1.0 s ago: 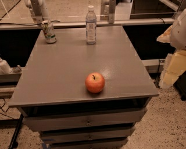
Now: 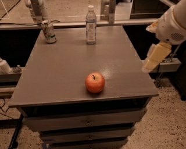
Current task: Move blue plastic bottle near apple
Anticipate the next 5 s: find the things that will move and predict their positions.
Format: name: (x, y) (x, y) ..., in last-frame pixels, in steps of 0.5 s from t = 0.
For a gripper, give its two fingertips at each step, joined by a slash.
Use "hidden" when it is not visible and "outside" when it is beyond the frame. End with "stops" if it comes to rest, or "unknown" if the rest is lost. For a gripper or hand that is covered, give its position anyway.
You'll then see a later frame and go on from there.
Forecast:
clear plastic bottle with blue label: (91, 26) (91, 26) (91, 26) (91, 26) (91, 26) (91, 26) (91, 26) (92, 26) (93, 25) (94, 24) (94, 24)
robot gripper: (145, 71)/(146, 29) (129, 57)/(135, 20) (115, 46)/(126, 13) (107, 39)/(120, 11) (105, 38)/(119, 12) (93, 36)/(109, 14) (87, 32)/(102, 15) (85, 30)/(97, 17) (85, 28)/(94, 20) (87, 27)/(94, 19) (87, 28)/(95, 19)

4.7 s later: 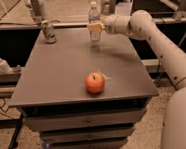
clear plastic bottle with blue label: (94, 23) (94, 25) (94, 31) (92, 39) (92, 46) (92, 52) (93, 55) stops
robot gripper: (87, 26)/(94, 18) (87, 28)/(95, 19) (86, 35)/(94, 25) (85, 44)/(93, 33) (84, 51)/(92, 40) (84, 57)/(92, 45) (85, 60)/(93, 48) (85, 62)/(94, 49) (85, 62)/(94, 50) (85, 62)/(94, 49) (86, 68)/(98, 46)

